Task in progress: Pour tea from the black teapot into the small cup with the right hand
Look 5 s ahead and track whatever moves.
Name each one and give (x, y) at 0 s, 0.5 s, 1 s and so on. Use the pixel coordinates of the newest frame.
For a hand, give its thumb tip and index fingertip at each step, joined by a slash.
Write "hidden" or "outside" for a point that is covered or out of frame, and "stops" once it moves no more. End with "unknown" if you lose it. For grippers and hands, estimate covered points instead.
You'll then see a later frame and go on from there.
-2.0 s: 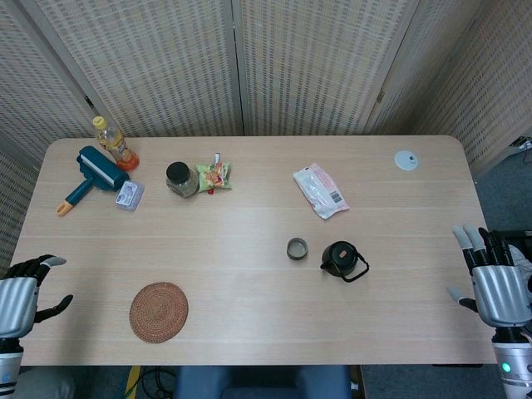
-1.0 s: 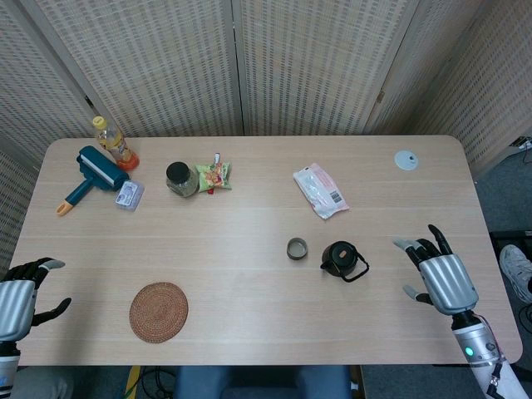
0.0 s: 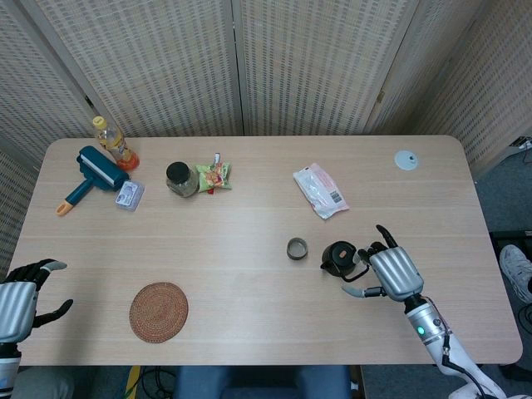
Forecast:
black teapot: (342, 259) (342, 259) (342, 259) (342, 259) (342, 259) (342, 259) (345, 262) (347, 263) (351, 267) (358, 266) (359, 267)
right robot hand: (343, 288)/(355, 259) (332, 290)/(346, 264) (332, 292)/(345, 268) (333, 295)/(347, 271) (333, 298)/(348, 274) (334, 301)/(350, 275) (335, 299)/(352, 275) (334, 295)/(352, 273) (333, 284)/(352, 267) (332, 279)/(350, 263) (332, 275)/(350, 261)

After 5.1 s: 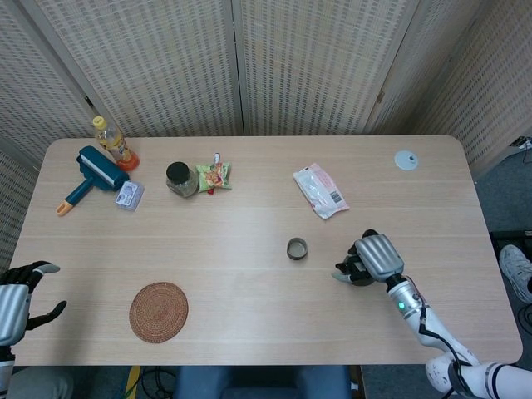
black teapot: (359, 268) (361, 264) (360, 251) (357, 246) (350, 241) (338, 236) (328, 231) (321, 228) (319, 225) stops
right robot hand: (332, 274)/(350, 260) (335, 252)/(353, 246) (341, 243)/(355, 241) (342, 240)/(354, 238) (335, 237)/(346, 234) (321, 235)/(331, 230) (307, 235)/(315, 227) (299, 237)/(305, 228) (296, 239)/(300, 229) stops

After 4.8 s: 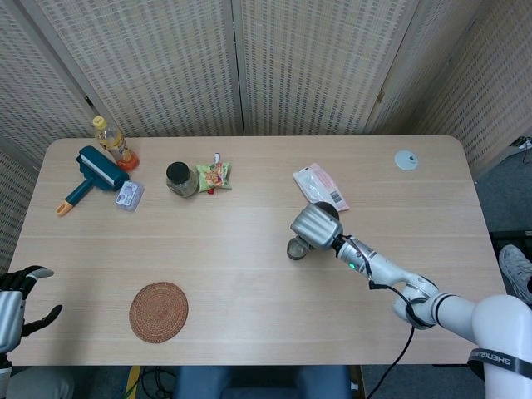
black teapot: (318, 224) (318, 223) (316, 223) (318, 226) (323, 235) (335, 244) (344, 245) stops
left robot hand: (61, 306)/(54, 273) (59, 307)/(52, 273) (58, 307)/(49, 274) (58, 308)/(50, 274) (61, 307)/(54, 273) (66, 305)/(59, 273) (69, 306)/(62, 273) stops
right robot hand: (295, 239)/(299, 229) (294, 239)/(298, 229) (292, 241)/(295, 230) (294, 240)/(299, 230) (300, 239)/(307, 230) (319, 239)/(327, 231) (326, 249)/(337, 235) (329, 256)/(342, 239) (329, 259)/(342, 239) (329, 260)/(342, 234) (329, 260)/(343, 231)

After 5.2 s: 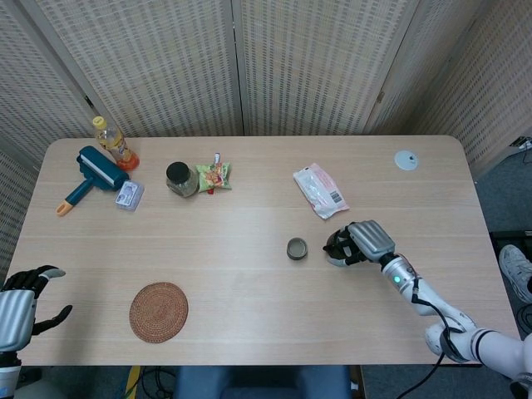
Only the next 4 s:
right robot hand: (328, 259)/(343, 231) (327, 261)/(340, 232) (327, 262)/(337, 233) (327, 264)/(335, 233) (327, 265)/(332, 233) (328, 265)/(332, 231) (335, 262)/(332, 226) (342, 258)/(335, 212) (395, 261)/(386, 214)

